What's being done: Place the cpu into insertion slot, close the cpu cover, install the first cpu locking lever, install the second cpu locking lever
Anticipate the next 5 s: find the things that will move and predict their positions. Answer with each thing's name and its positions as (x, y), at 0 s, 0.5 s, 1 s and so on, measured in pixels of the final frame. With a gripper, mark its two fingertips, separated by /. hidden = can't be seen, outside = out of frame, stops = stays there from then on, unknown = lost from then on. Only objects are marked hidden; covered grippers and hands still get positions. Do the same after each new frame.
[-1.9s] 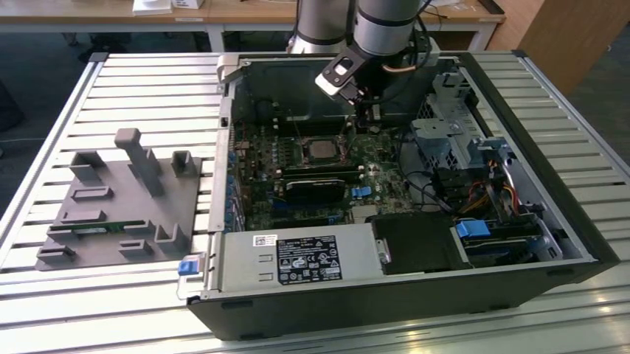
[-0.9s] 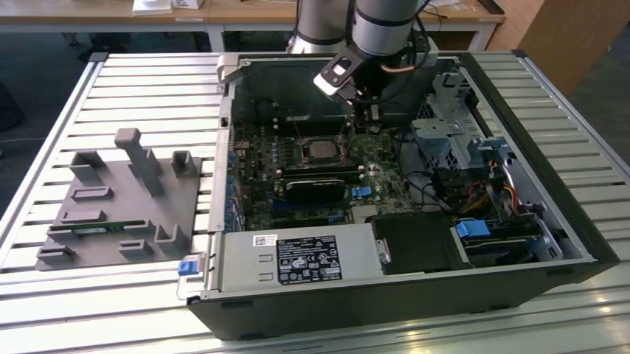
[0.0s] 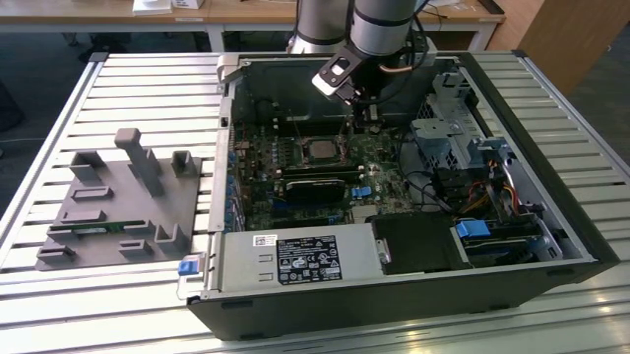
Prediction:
metal cpu cover: (345, 136) (345, 136) (344, 136) (344, 136) (344, 136) (343, 136) (343, 136) (329, 144) (324, 148) stops
gripper: (356, 137)/(356, 137) (355, 137)/(355, 137) (354, 137)/(354, 137) (353, 137)/(353, 137) (352, 137)/(352, 137) (352, 137)/(352, 137) (351, 137)/(351, 137) (349, 137)/(349, 137) (348, 137)/(348, 137) (343, 138)/(343, 137) (339, 139)/(339, 139)

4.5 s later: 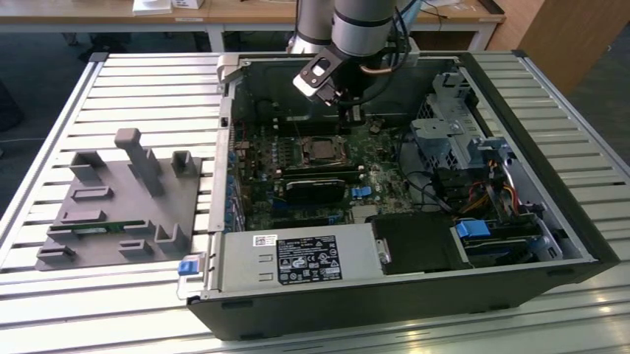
gripper: (343, 138)/(343, 137) (339, 139)/(339, 139) (337, 143)/(337, 142) (331, 144)/(331, 144) (327, 145)/(327, 145) (324, 148)/(324, 148) (320, 149)/(320, 149) (316, 150)/(316, 150) stops

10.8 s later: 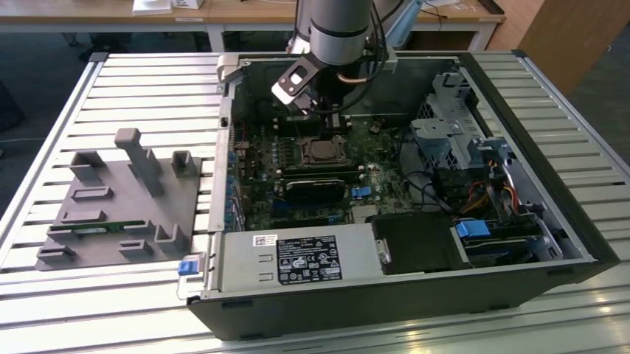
gripper: (325, 142)/(325, 141) (325, 140)/(325, 140) (326, 137)/(326, 137) (326, 133)/(326, 133) (327, 129)/(327, 128) stops

